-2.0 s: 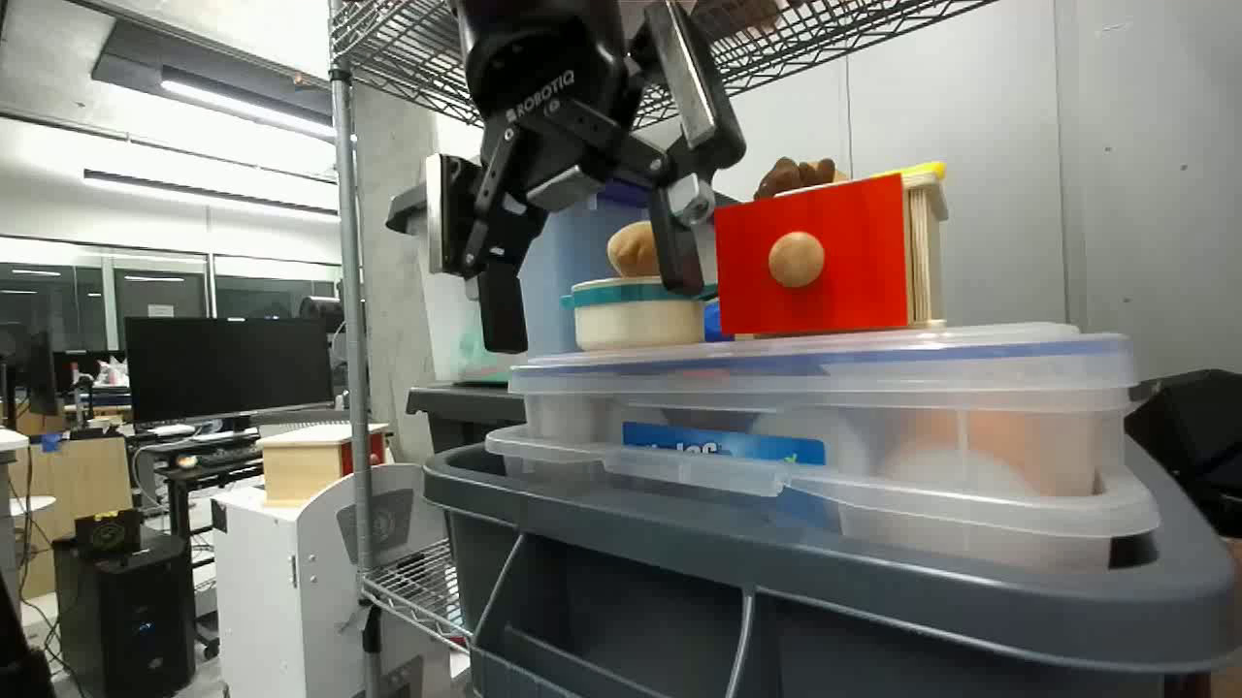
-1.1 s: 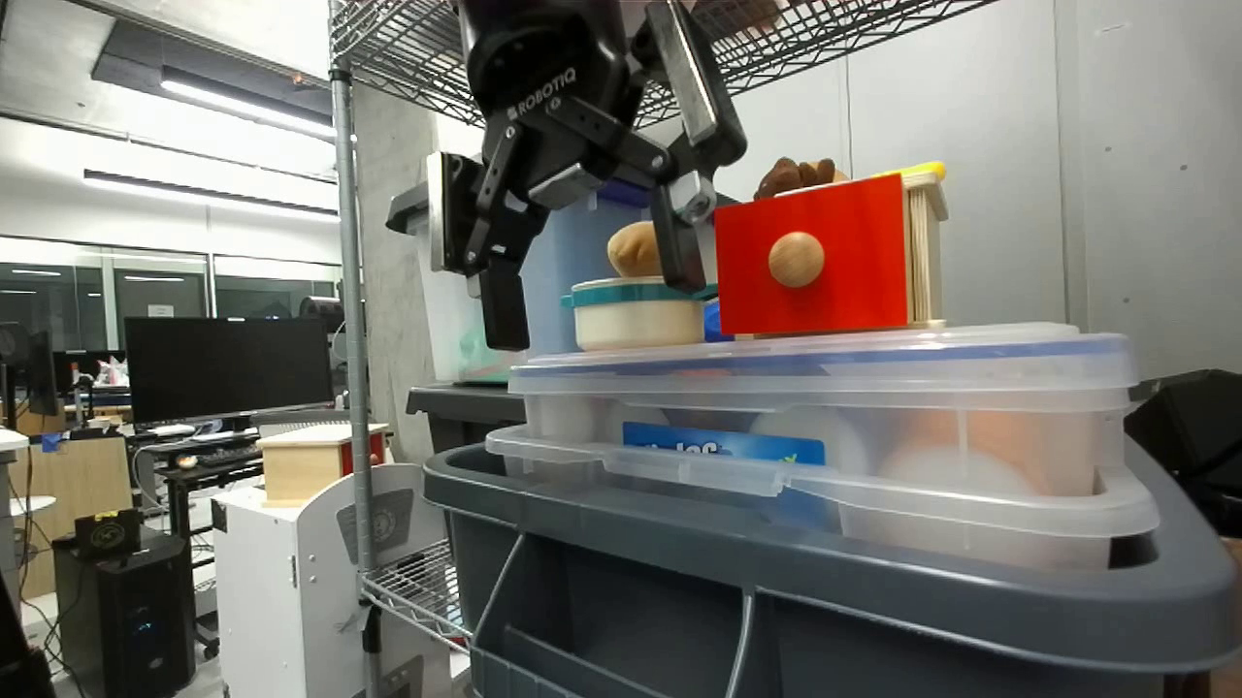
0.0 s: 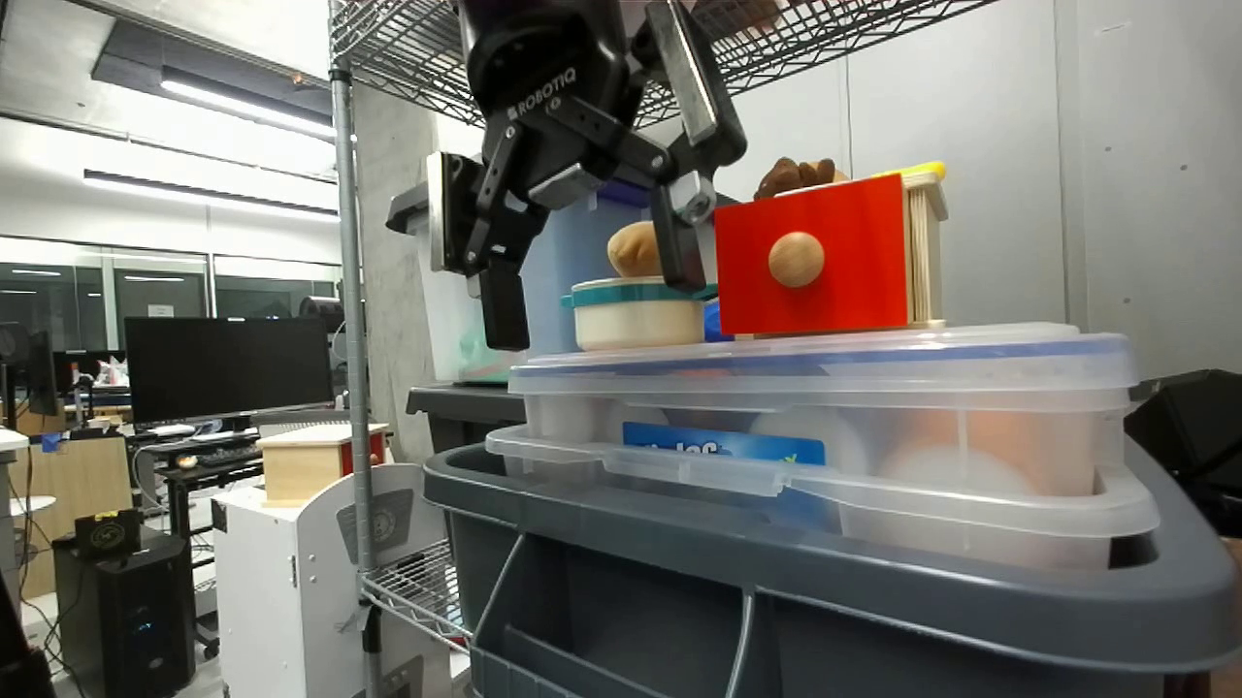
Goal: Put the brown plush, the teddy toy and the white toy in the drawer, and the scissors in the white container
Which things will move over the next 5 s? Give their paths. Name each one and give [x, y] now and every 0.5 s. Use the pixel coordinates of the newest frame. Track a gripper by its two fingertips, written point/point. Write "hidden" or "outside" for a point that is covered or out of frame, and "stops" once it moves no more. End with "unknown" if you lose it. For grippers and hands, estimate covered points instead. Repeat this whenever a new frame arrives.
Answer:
tan bread-shaped plush: [652, 254] [652, 254] [652, 254] [652, 254] [652, 254] [652, 254] [652, 254] [653, 254] [656, 255] [665, 255] [683, 252]
gripper: [676, 295]/[514, 349] [673, 297]/[513, 351] [697, 263]/[537, 327] [723, 205]/[569, 269] [704, 201]/[576, 233] [688, 206]/[583, 229] [697, 182]/[598, 206] [685, 181]/[590, 200] [700, 204]/[605, 221] [720, 255]/[625, 266] [701, 270]/[655, 275]

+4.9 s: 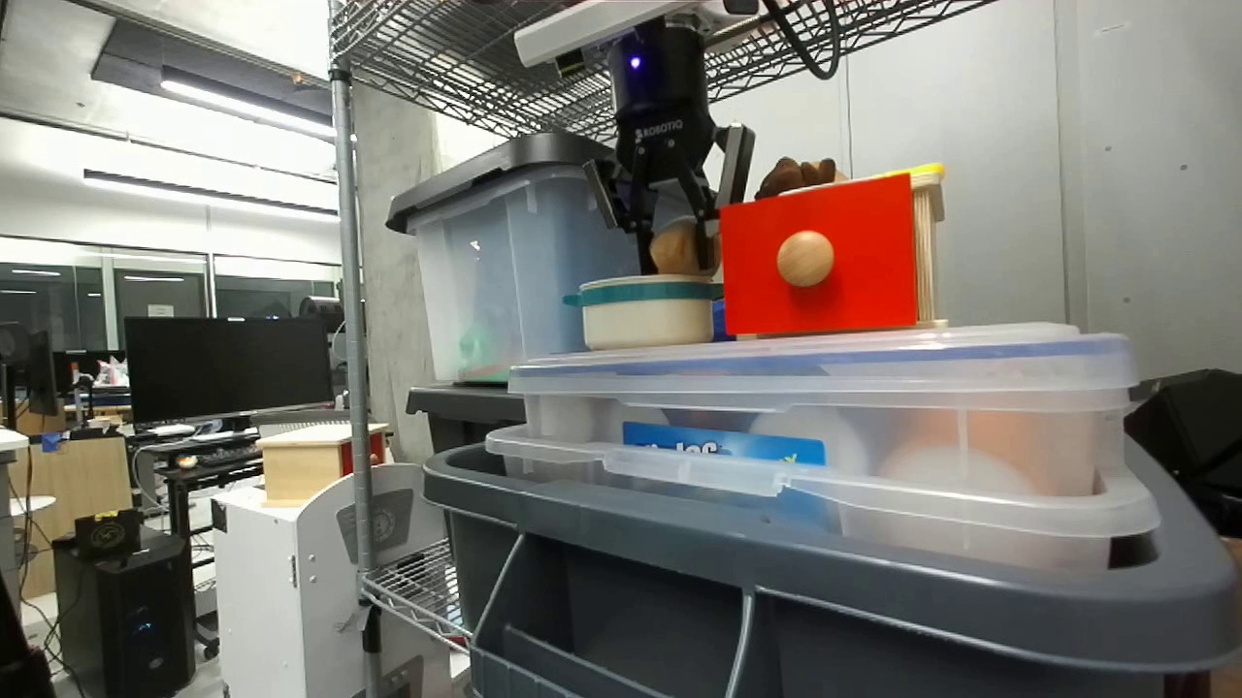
tan bread-shaped plush: [683, 252] [682, 248] [659, 219] [629, 163] [637, 118] [659, 55] [702, 4] [748, 6] [736, 35] [771, 32] [805, 41]
gripper: [704, 269]/[651, 275] [680, 268]/[667, 269] [657, 238]/[646, 239] [622, 167]/[610, 170] [621, 117]/[608, 123] [645, 13]/[631, 24] outside outside outside outside outside

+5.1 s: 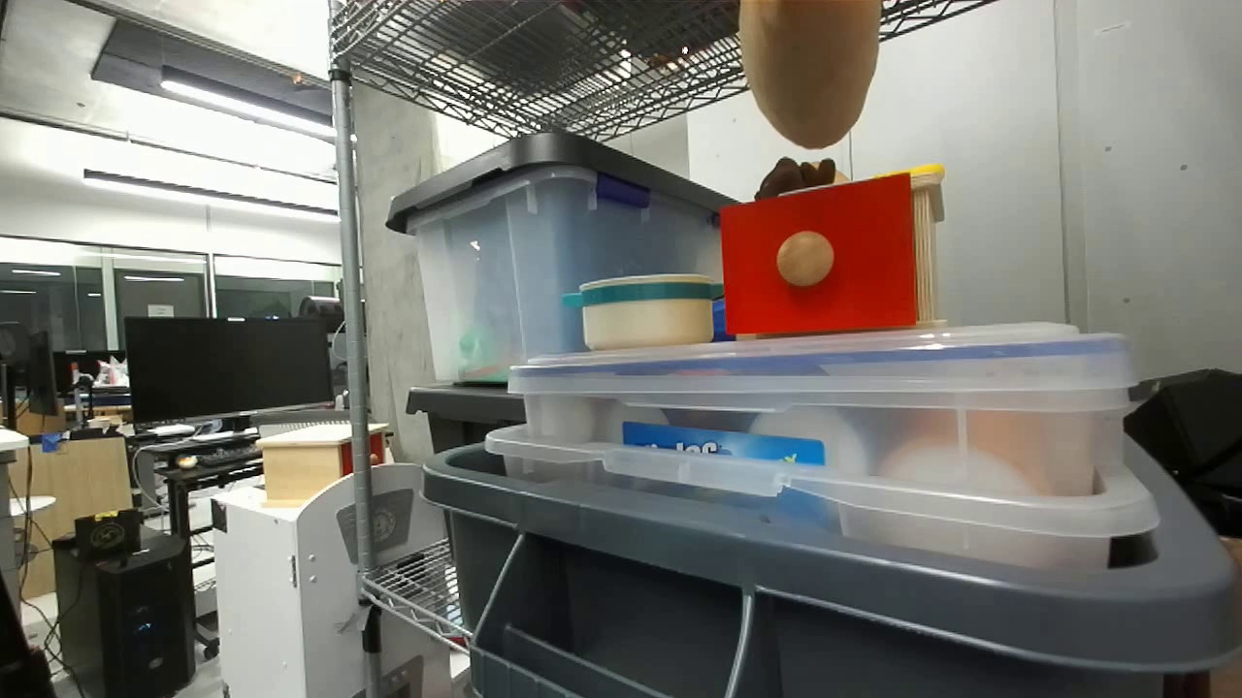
tan bread-shaped plush: [809, 43] [831, 61] [842, 76] [838, 61] [830, 75] [829, 88] [827, 98] [836, 114] [860, 198] hidden hidden
gripper: outside outside/[794, 2] [832, 6]/[809, 23] outside/[805, 11] [821, 18]/[799, 34] [818, 39]/[797, 53] [822, 60]/[802, 73] [837, 44]/[799, 70] outside/[763, 68] outside/[753, 53] outside/[758, 40]

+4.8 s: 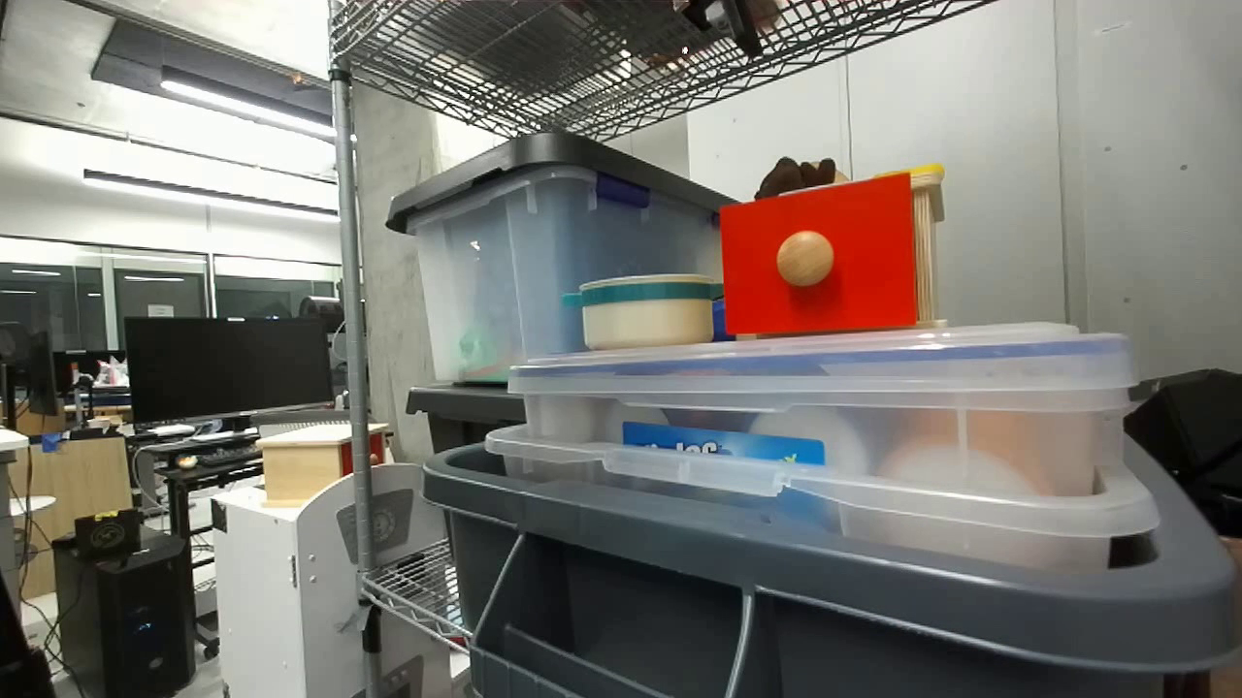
gripper: outside/[756, 45] outside/[767, 39] outside/[784, 39] outside/[778, 50] outside/[759, 82] [900, 22]/[761, 115] [881, 81]/[758, 154] [868, 104]/[754, 167] [859, 144]/[748, 197] [858, 148]/[747, 201] [841, 166]/[765, 201]

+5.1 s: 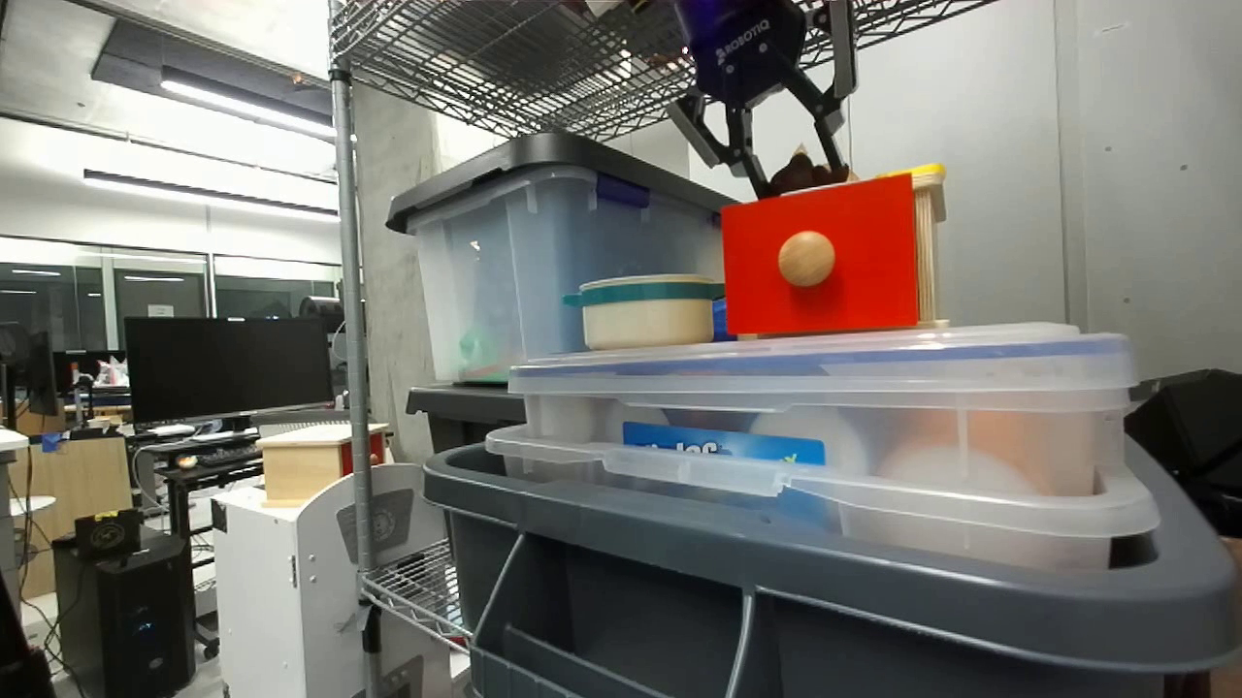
gripper: [836, 170]/[770, 201] [804, 193]/[800, 195] [807, 192]/[798, 196] [804, 192]/[801, 193] [806, 181]/[800, 184] [834, 158]/[768, 189] [850, 133]/[743, 187] [848, 146]/[746, 195] [831, 176]/[773, 202] [810, 187]/[791, 195] [807, 188]/[792, 195]

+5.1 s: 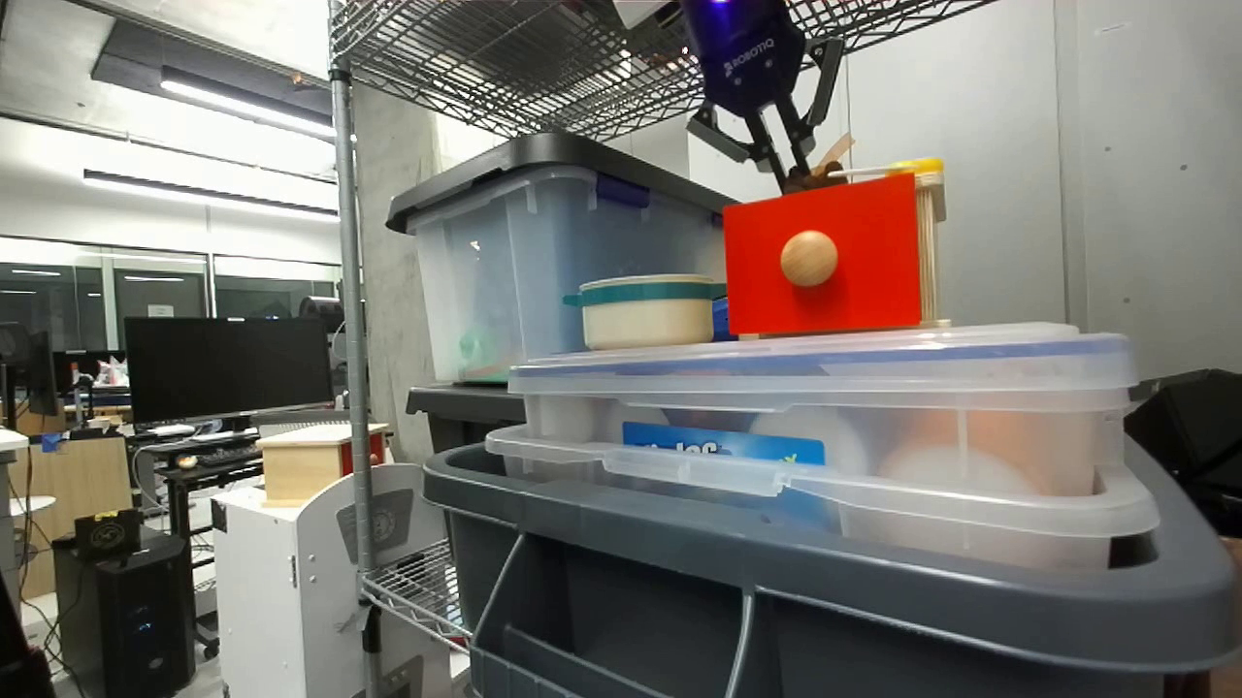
dark brown teddy toy: [813, 182] [813, 182] [809, 181] [795, 179] [774, 167] [769, 145] [767, 147] [768, 149] [772, 147] [774, 145] hidden
gripper: [807, 188]/[792, 195] [807, 187]/[792, 194] [804, 187]/[789, 193] [789, 182]/[773, 189] [767, 171]/[751, 177] [762, 148]/[745, 155] [761, 144]/[743, 152] [759, 155]/[741, 163] [761, 154]/[743, 162] [787, 128]/[729, 155] [820, 78]/[701, 138]

